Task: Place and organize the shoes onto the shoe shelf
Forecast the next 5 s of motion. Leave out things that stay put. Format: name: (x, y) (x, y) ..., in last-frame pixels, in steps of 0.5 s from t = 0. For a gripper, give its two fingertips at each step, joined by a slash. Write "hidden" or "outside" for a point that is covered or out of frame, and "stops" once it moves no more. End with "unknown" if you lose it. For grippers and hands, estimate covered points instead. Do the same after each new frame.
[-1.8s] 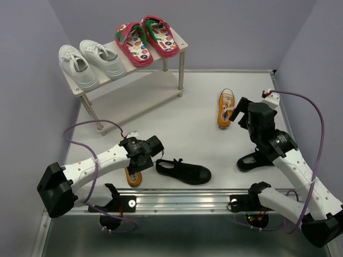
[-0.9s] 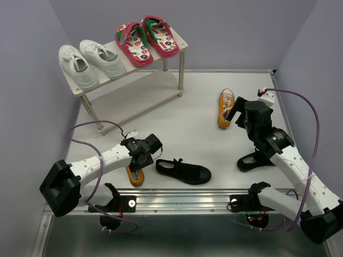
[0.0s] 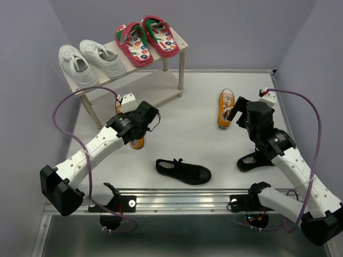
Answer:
orange sneaker: (130, 125) (116, 110) (115, 110) (114, 110) (114, 112) (114, 115) (113, 115) (113, 115) (111, 112) (109, 108) (109, 108)
robot's left gripper: (137, 128)/(137, 128) (124, 115)/(124, 115) (123, 115)/(123, 115) (122, 114)/(122, 114) (122, 116)/(122, 116) (118, 118)/(125, 115) (126, 122)/(136, 117) (135, 140)/(144, 136) (126, 135)/(133, 132) (119, 128)/(126, 125) (123, 131)/(134, 126)

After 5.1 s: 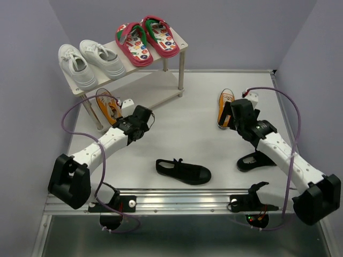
orange sneaker: (226, 109) (226, 109) (208, 112) (195, 120) (191, 132) (191, 132) (191, 132) (190, 128) (159, 119) (135, 110) (129, 103)
robot's left gripper: (129, 132)/(141, 127) (153, 143)/(166, 141) (153, 134)/(166, 131) (149, 131)/(163, 128) (162, 136)/(175, 134) (184, 138)/(197, 136) (192, 143)/(195, 143) (184, 139)/(184, 139) (157, 130)/(157, 130) (135, 120)/(135, 120) (128, 114)/(128, 114)
robot's right gripper: (223, 118)/(242, 123) (228, 117)/(242, 122) (228, 120)/(228, 120) (203, 135)/(203, 135) (201, 125)/(217, 126) (227, 114)/(245, 121) (227, 116)/(245, 123) (227, 116)/(245, 123) (227, 116)/(245, 123) (227, 117)/(244, 123) (226, 119)/(244, 126)

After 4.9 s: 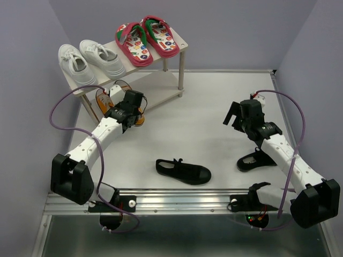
black canvas shoe: (258, 159) (258, 159) (258, 159) (258, 159) (258, 159) (258, 159) (258, 159) (258, 159) (258, 159) (249, 148) (234, 133)
robot's left gripper: (129, 114)/(129, 114) (125, 112)/(125, 112) (124, 114)/(134, 107) (141, 126)/(151, 122) (135, 124)/(145, 121) (131, 118)/(141, 115) (137, 115)/(148, 112) (162, 127)/(173, 127) (164, 128)/(175, 129) stops
robot's right gripper: (226, 119)/(244, 125) (226, 119)/(244, 126) (226, 119)/(243, 126) (225, 121)/(242, 127) (226, 120)/(243, 127) (226, 121)/(243, 128) (231, 125)/(248, 133) (240, 137)/(256, 150) (236, 151)/(247, 161) (237, 151)/(238, 152) (210, 134)/(210, 134)

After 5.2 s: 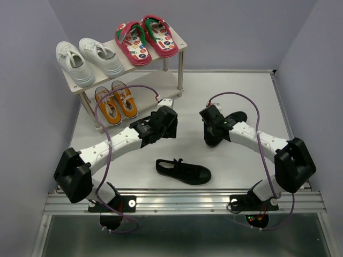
black canvas shoe: (226, 128) (228, 138) (228, 138) (228, 138) (228, 138) (228, 138) (228, 138) (228, 138) (228, 138) (228, 138) (227, 134)
black canvas shoe: (184, 171) (184, 171) (184, 171) (184, 171) (184, 171) (184, 159) (176, 139) (173, 140) stops
robot's left gripper: (162, 130)/(174, 131) (163, 138)/(177, 142) (170, 158)/(182, 164) (177, 164)/(188, 169) (177, 166)/(186, 168) (182, 153)/(182, 153) (180, 129)/(180, 129) (171, 131)/(187, 128) (160, 127)/(176, 125) (163, 143)/(178, 141) (173, 145)/(187, 145)
robot's right gripper: (208, 137)/(208, 137) (209, 136)/(225, 136) (213, 123)/(233, 126) (215, 121)/(235, 125) (215, 121)/(235, 125) (217, 120)/(237, 124) (224, 120)/(244, 126) (221, 132)/(241, 137) (225, 136)/(242, 145) (221, 143)/(230, 148) (224, 141)/(224, 142)

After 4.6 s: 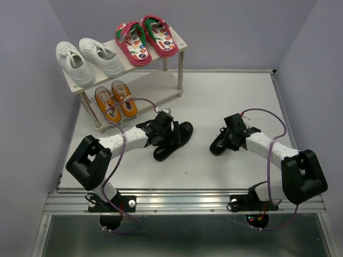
black canvas shoe: (228, 138) (227, 132) (226, 127) (225, 121) (227, 114) (210, 117) (186, 125) (181, 132) (181, 132) (178, 131) (163, 106)
black canvas shoe: (174, 141) (175, 142) (176, 143) (177, 145) (202, 155) stops
robot's left gripper: (166, 144)/(180, 143) (174, 146)/(188, 145) (172, 131)/(186, 131) (171, 144)/(186, 142) (196, 153)/(210, 154) (169, 124)/(184, 123) (152, 124)/(167, 121) (157, 135)/(172, 133) (171, 141)/(182, 140) (171, 138)/(171, 138) (159, 118)/(159, 118)
robot's right gripper: (223, 144)/(227, 146) (224, 139)/(224, 139) (226, 129)/(226, 129) (228, 131)/(228, 131) (230, 125)/(230, 125) (222, 124)/(223, 124) (191, 134)/(191, 134) (181, 129)/(196, 129) (215, 109)/(233, 115) (218, 112)/(237, 117) (219, 112)/(237, 117)

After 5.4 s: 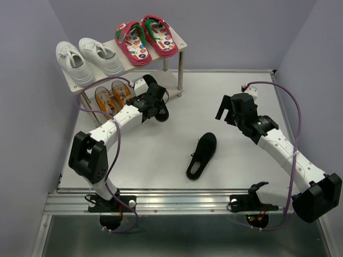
black canvas shoe: (155, 98) (148, 95) (147, 97) stops
black canvas shoe: (202, 155) (202, 155) (202, 155) (202, 155) (202, 155) (202, 155) (202, 155) (202, 155) (202, 155) (201, 154) (185, 121)
robot's left gripper: (153, 109)/(153, 109) (146, 106)/(146, 106) (141, 106)/(152, 100) (142, 109)/(155, 103) (157, 121)/(171, 118) (175, 145)/(186, 146) (189, 162)/(200, 167) (191, 157)/(199, 162) (187, 160)/(195, 164) (190, 160)/(190, 160) (179, 128)/(179, 128)
robot's right gripper: (219, 112)/(237, 118) (219, 113)/(237, 118) (219, 115)/(237, 120) (214, 127)/(232, 132) (202, 144)/(219, 149) (204, 151)/(207, 152) (198, 146)/(212, 150) (205, 134)/(221, 138) (206, 133)/(224, 138) (210, 128)/(228, 134) (224, 112)/(243, 121)

